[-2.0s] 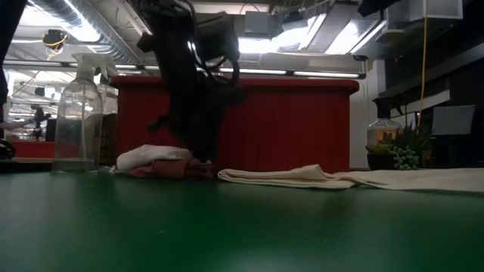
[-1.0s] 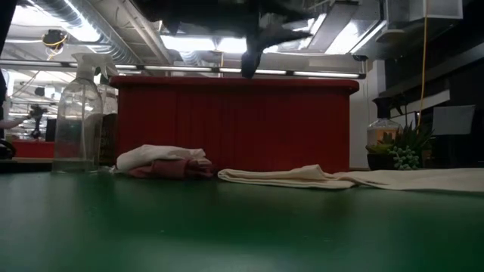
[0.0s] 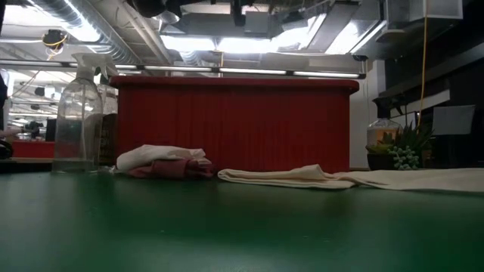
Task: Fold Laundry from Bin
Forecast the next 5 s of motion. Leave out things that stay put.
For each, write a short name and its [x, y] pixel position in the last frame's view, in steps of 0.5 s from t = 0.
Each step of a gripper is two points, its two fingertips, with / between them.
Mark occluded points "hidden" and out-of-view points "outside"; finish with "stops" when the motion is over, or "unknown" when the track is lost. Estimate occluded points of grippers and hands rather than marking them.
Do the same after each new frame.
left gripper: [239, 26]/[246, 4] [211, 55]/[229, 42] [189, 81]/[215, 75] [186, 91]/[211, 85] [174, 99]/[200, 96] [176, 105]/[200, 102] [177, 110]/[200, 108] [182, 118]/[201, 116] [194, 128]/[203, 128] [201, 113]/[207, 113] [210, 75]/[216, 74]

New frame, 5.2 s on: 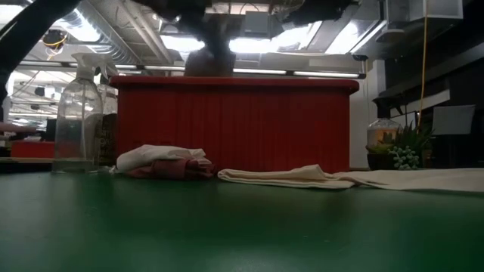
khaki shorts: [216, 102] [229, 86] [226, 60] [221, 38] [231, 29] [230, 29] [230, 28] [236, 26] [241, 24] [251, 24] [257, 23]
right gripper: [283, 21]/[296, 25] outside outside [300, 15]/[312, 19] [302, 20]/[317, 27] [294, 19]/[313, 27] [281, 19]/[296, 26] outside outside outside outside

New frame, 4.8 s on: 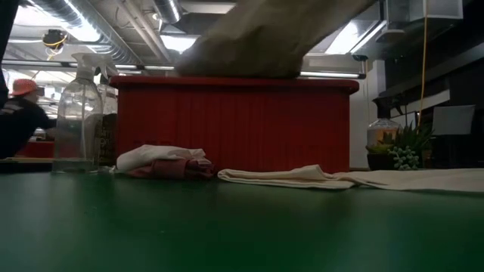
khaki shorts: [261, 26] [248, 17] [203, 8] hidden [299, 49] [160, 40] [144, 62] [166, 90] [214, 105] [239, 118] [242, 124]

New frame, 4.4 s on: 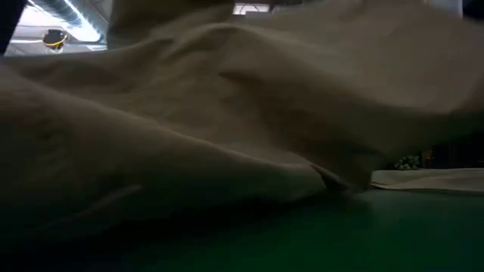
khaki shorts: [238, 117] [241, 122] [245, 128] [250, 127] [256, 124] [248, 127] [241, 130] stops
left gripper: outside outside [272, 56]/[279, 54] [278, 46]/[285, 45] [284, 40]/[290, 38] [253, 43]/[268, 46] [221, 30]/[249, 35] [197, 26]/[222, 30] outside outside outside

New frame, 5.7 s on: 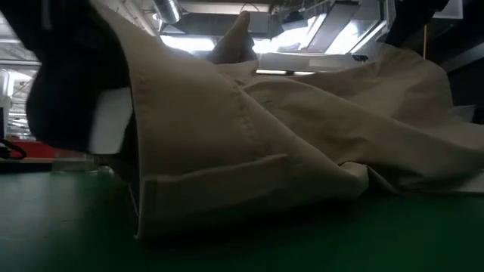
khaki shorts: [248, 128] [252, 135] [246, 137] [240, 138] [246, 140] [246, 144] [246, 147] [254, 151] [264, 157] [272, 158] [277, 156]
left gripper: [49, 64]/[91, 38] [59, 71]/[72, 64] [39, 59]/[48, 57] [16, 52]/[27, 49] [14, 77]/[24, 70] outside outside outside [181, 208]/[209, 151] [189, 198]/[223, 150] [201, 182]/[245, 147]
right gripper: [382, 50]/[388, 51] [383, 50]/[389, 51] [398, 48]/[405, 49] [409, 53]/[417, 55] [394, 81]/[406, 81] [392, 90]/[416, 87] [390, 100]/[425, 93] outside outside outside outside

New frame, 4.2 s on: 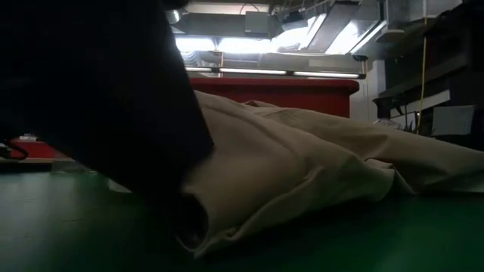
khaki shorts: [268, 159] [274, 157] [279, 156] [284, 156] [282, 158] [271, 158] [245, 164] [234, 166] [235, 166] [232, 166] [225, 151]
left gripper: [181, 208]/[209, 151] [194, 192]/[232, 148] [206, 175]/[254, 146] [217, 165]/[275, 148] [223, 180]/[279, 169] [197, 189]/[218, 189] [67, 195]/[85, 190] [18, 198]/[35, 190] [24, 197]/[42, 189] [8, 196]/[20, 190] outside

